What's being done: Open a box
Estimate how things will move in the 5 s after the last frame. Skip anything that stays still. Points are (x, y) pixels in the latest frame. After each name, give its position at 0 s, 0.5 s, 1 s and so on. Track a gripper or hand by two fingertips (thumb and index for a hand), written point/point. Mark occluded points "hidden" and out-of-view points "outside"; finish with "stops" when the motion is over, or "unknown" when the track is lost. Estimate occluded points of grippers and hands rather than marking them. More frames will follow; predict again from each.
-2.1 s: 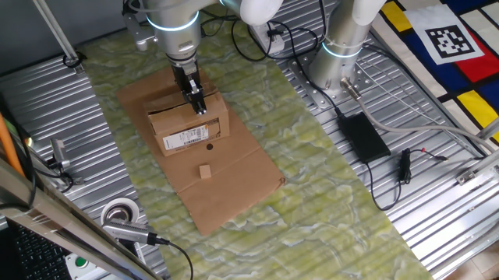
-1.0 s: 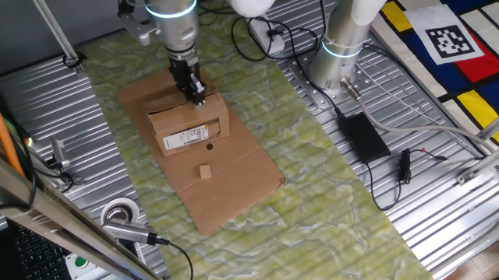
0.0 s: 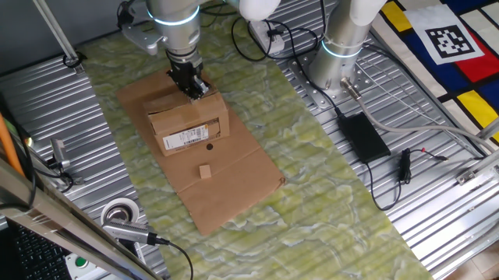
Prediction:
gripper: (193, 102)/(193, 102) (193, 101)/(193, 101) (193, 108)/(193, 108) (193, 101)/(193, 101) (192, 89)/(192, 89) (191, 80)/(191, 80) (182, 82)/(182, 82) (179, 87)/(179, 87) (180, 92)/(180, 92) (183, 93)/(183, 93) (183, 84)/(183, 84)

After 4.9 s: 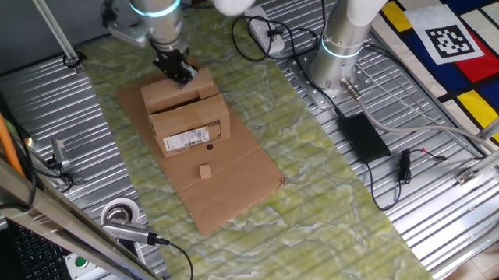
gripper: (182, 85)/(182, 85) (182, 92)/(182, 92) (184, 107)/(184, 107) (185, 107)/(185, 107) (188, 107)/(188, 107) (190, 113)/(190, 113) (190, 111)/(190, 111) (189, 109)/(189, 109) (190, 113)/(190, 113) stops

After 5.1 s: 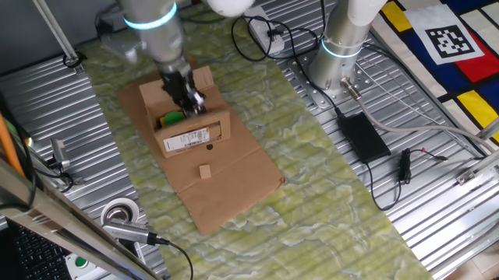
gripper: (191, 113)/(191, 113) (195, 130)/(195, 130) (194, 135)/(194, 135) (195, 132)/(195, 132) (192, 118)/(192, 118) (190, 119)/(190, 119) (196, 119)/(196, 119) (202, 117)/(202, 117) (205, 111)/(205, 111) (208, 106)/(208, 106) (214, 98)/(214, 98)

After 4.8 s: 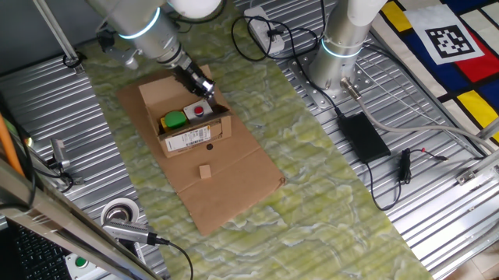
gripper: (211, 100)/(211, 100) (221, 94)/(221, 94) (228, 91)/(228, 91) (229, 94)/(229, 94) (230, 98)/(230, 98) (230, 99)/(230, 99) (223, 89)/(223, 89) (195, 99)/(195, 99) (177, 113)/(177, 113) (182, 115)/(182, 115) (179, 120)/(179, 120)

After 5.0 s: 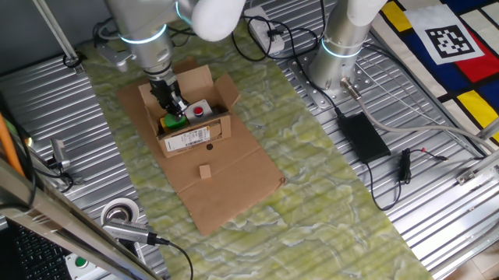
gripper: (178, 120)/(178, 120) (173, 121)/(173, 121) (168, 121)/(168, 121) (173, 119)/(173, 119) (175, 120)/(175, 120) (176, 122)/(176, 122) (173, 123)/(173, 123) (170, 124)/(170, 124) (167, 125)/(167, 125) (162, 123)/(162, 123) (159, 120)/(159, 120)

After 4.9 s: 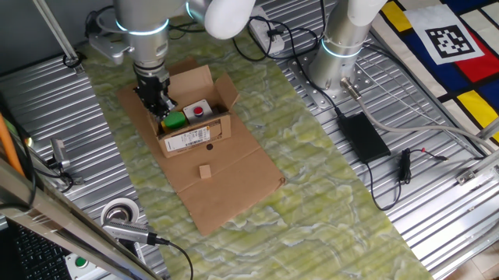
human hand: outside outside (90, 137)/(104, 122) (120, 133)/(133, 120) (145, 133)/(156, 122) (153, 137)/(162, 129) (155, 141)/(166, 129) (154, 145)/(171, 127) (134, 143)/(152, 121) (92, 135)/(108, 116) outside
gripper: (160, 121)/(160, 121) (160, 117)/(160, 117) (161, 115)/(161, 115) (160, 114)/(160, 114) (160, 112)/(160, 112) (160, 109)/(160, 109) (162, 104)/(162, 104) (164, 102)/(164, 102) (165, 102)/(165, 102) (168, 99)/(168, 99) (172, 107)/(172, 107)

